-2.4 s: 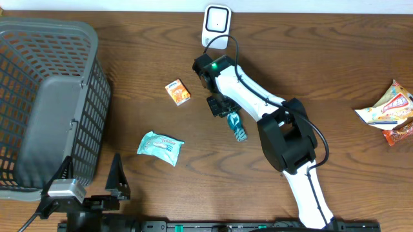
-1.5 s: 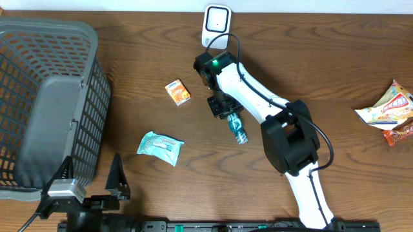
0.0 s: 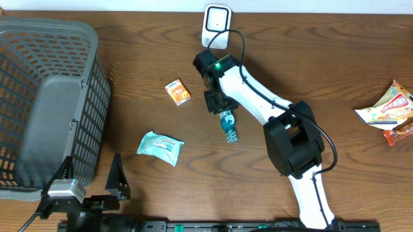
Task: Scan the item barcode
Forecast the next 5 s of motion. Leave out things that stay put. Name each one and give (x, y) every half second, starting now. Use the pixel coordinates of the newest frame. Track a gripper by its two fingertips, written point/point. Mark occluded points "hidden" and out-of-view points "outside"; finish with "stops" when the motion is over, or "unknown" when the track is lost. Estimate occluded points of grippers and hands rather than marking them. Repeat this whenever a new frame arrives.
teal mouthwash bottle: (226, 116) (223, 121) (221, 126) (215, 130) (203, 138) (198, 134) (200, 121) (202, 108) (202, 53) (221, 17) (219, 27)
robot's right gripper: (220, 109)/(228, 107) (221, 107)/(225, 107) (214, 124)/(218, 123) (207, 130)/(210, 128) (199, 139)/(200, 138) (181, 151)/(182, 149) (184, 152)/(184, 149) (197, 113)/(199, 108) (188, 45)/(189, 40) (214, 19)/(215, 14) (212, 24)/(211, 20)

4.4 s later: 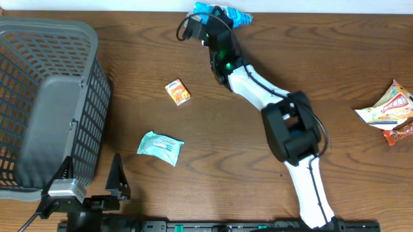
teal mouthwash bottle: (221, 15) (217, 25) (231, 32) (307, 40) (379, 93) (380, 99) stops
yellow snack bag: (390, 108) (390, 108) (390, 108) (390, 108) (391, 110) (397, 119) (401, 124) stops
red candy bar: (400, 133) (400, 133) (400, 133) (400, 133) (400, 133) hidden hidden (410, 153) stops
robot's right gripper: (215, 14)/(216, 9) (212, 24)/(211, 20) (225, 30)/(225, 25) (316, 37)/(321, 33) (383, 78)/(390, 78) (377, 92)/(411, 97) (346, 61)/(380, 65) (226, 60)/(247, 66) (178, 103)/(200, 82) (182, 107)/(192, 81) (186, 105)/(189, 82)

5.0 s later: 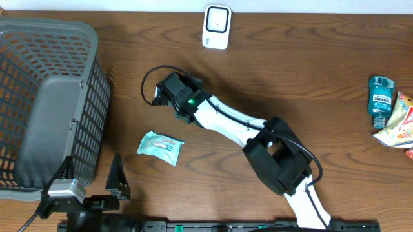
small orange box: hidden (177, 92) (177, 92) hidden hidden hidden hidden (193, 101) (194, 101) hidden (202, 151)
robot's right gripper: (186, 105)/(189, 82) (178, 107)/(177, 89) (180, 109)/(179, 102) (190, 114)/(190, 114) (188, 112)/(207, 106) (192, 125)/(202, 108) (197, 113)/(203, 96) (191, 119)/(194, 102) (193, 115)/(193, 110) (199, 126)/(199, 126) (199, 151)/(199, 151)

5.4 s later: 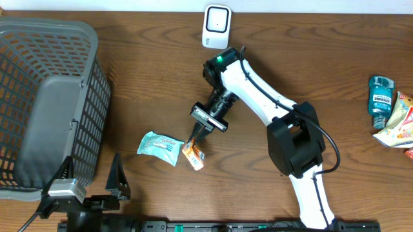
small orange box: (193, 155) (190, 151) (185, 118) (183, 50) (194, 6) hidden (251, 17) (306, 54) (339, 77) stops
robot's right gripper: (190, 144)/(190, 144) (189, 144)/(189, 144) (178, 111)/(178, 111) (182, 42)/(182, 42) (200, 4)/(200, 4) (213, 13)/(213, 13) (255, 16)/(255, 16) (373, 74)/(373, 74) (349, 81)/(356, 87) (332, 61)/(332, 61) (342, 68)/(342, 68)

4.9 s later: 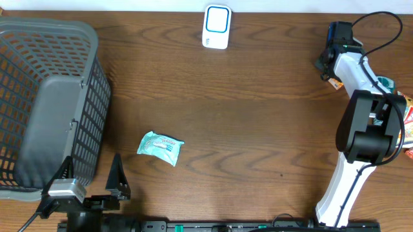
small orange box: (339, 77) (339, 77) (336, 75) (347, 85) (362, 95) hidden (367, 95) stops
mint-green wipes pack: (160, 148) (160, 148) (160, 148) (160, 148) (160, 148) (160, 148) (160, 148) (160, 148) (155, 140) (212, 122) (214, 123)
robot's right gripper: (338, 66)/(338, 66) (362, 80)/(362, 80) (342, 60)/(342, 60) (343, 74)/(343, 74) (371, 89)/(381, 95) (258, 71)/(281, 88) (162, 148)/(189, 161) (157, 146)/(177, 165) (164, 155)/(164, 155) (218, 136)/(218, 136) (210, 124)/(240, 134)

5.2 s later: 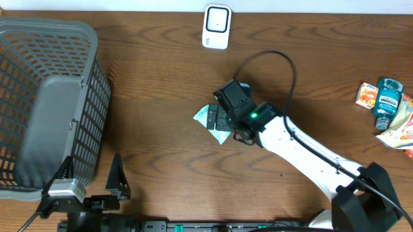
mint-green wipes pack: (216, 123) (215, 123) (215, 123) (212, 128) (198, 137) (197, 152) (208, 195) (211, 206) (211, 206) (210, 207) (206, 206)
robot's right gripper: (210, 116)/(241, 118) (207, 133)/(227, 115) (215, 125)/(223, 118) (215, 131)/(215, 130) (199, 139)/(199, 139) (199, 145)/(199, 145) (208, 162)/(204, 156) (206, 192)/(199, 168) (214, 212)/(216, 188) (216, 216)/(217, 213) (210, 204)/(210, 204)

